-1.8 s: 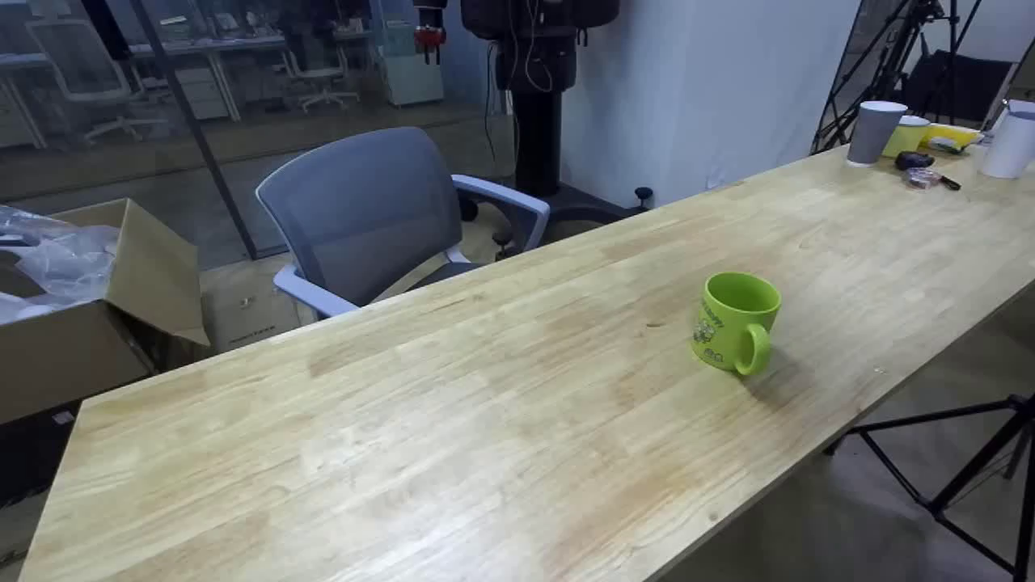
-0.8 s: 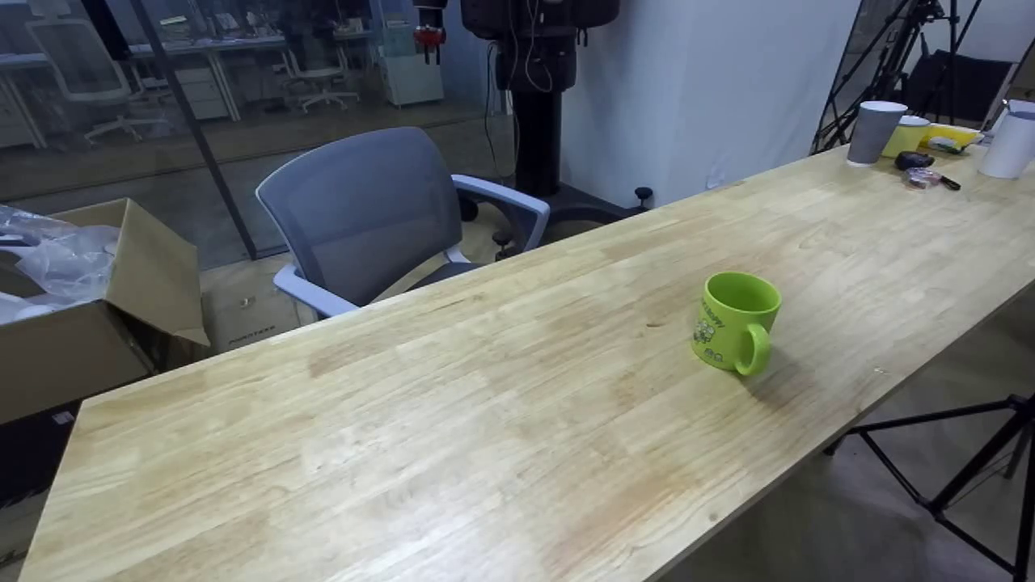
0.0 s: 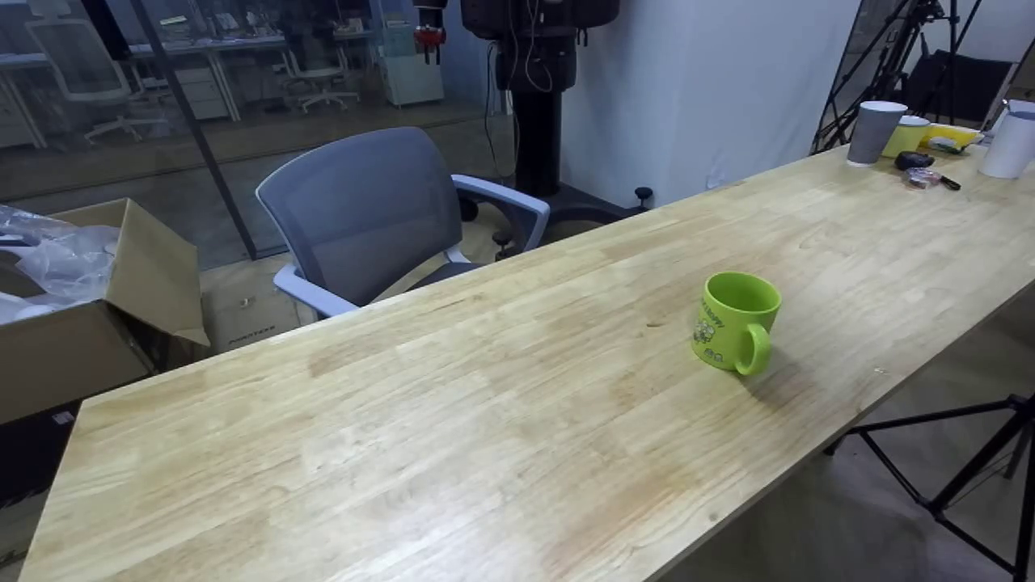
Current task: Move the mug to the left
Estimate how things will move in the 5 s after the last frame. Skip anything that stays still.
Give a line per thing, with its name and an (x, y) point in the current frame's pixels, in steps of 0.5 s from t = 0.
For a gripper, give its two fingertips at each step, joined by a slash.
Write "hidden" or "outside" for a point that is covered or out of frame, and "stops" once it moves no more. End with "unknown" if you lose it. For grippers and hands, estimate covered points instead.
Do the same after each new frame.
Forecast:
gripper: outside outside outside outside outside outside outside (898, 48)/(854, 59) (838, 97)/(790, 112) (825, 107)/(777, 122) (791, 124)/(747, 147)

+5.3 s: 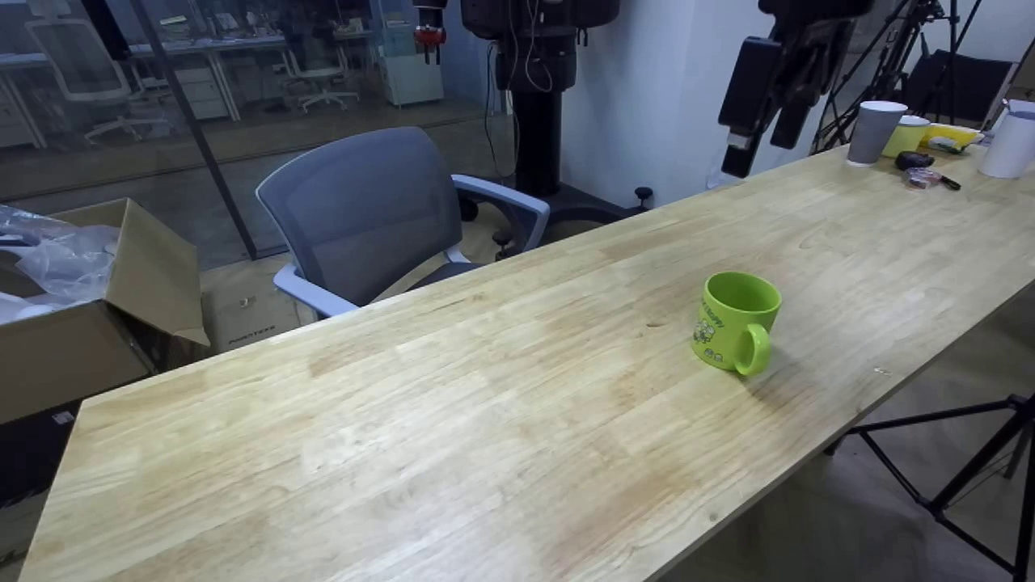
green mug: (736, 322) (736, 322) (736, 322) (736, 322) (736, 322) (736, 322) (736, 322) (746, 326) (752, 310) (745, 261) (711, 252)
gripper: (780, 147)/(737, 174) (778, 214)/(739, 246) (777, 230)/(739, 262) (777, 230)/(739, 263) (775, 264)/(739, 299) (761, 293)/(727, 329) (751, 304)/(721, 339) (746, 332)/(732, 349) (745, 330)/(742, 334) (734, 267)/(730, 271) (700, 248)/(696, 251)

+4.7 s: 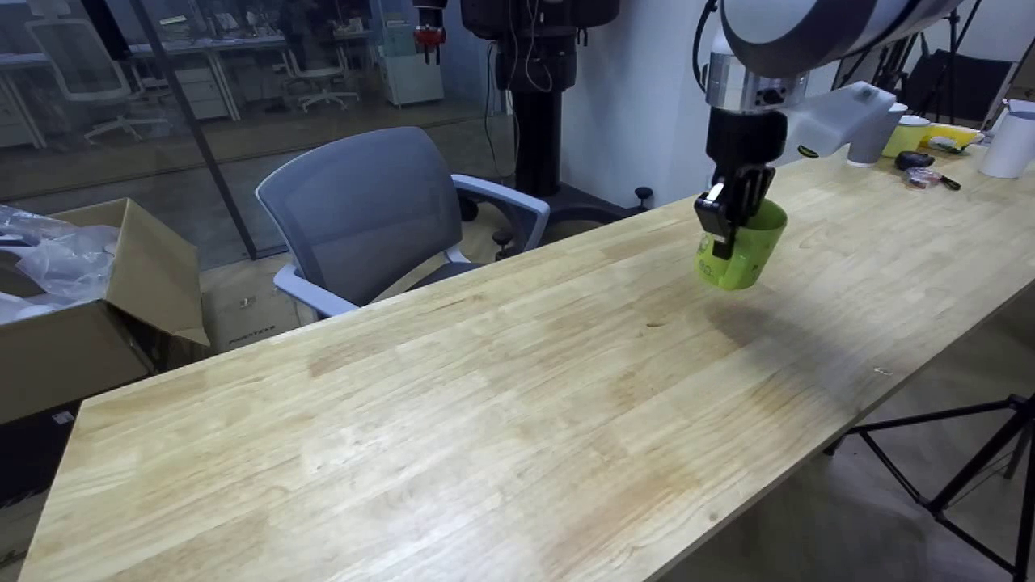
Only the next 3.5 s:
green mug: (741, 243) (697, 256) (656, 275) (632, 298) stops
gripper: (728, 253)/(723, 256) (684, 253)/(680, 255) (644, 285)/(640, 288) (620, 312)/(617, 316) (615, 318)/(611, 323) (626, 295)/(610, 313) (643, 273)/(609, 306) (643, 273)/(609, 307)

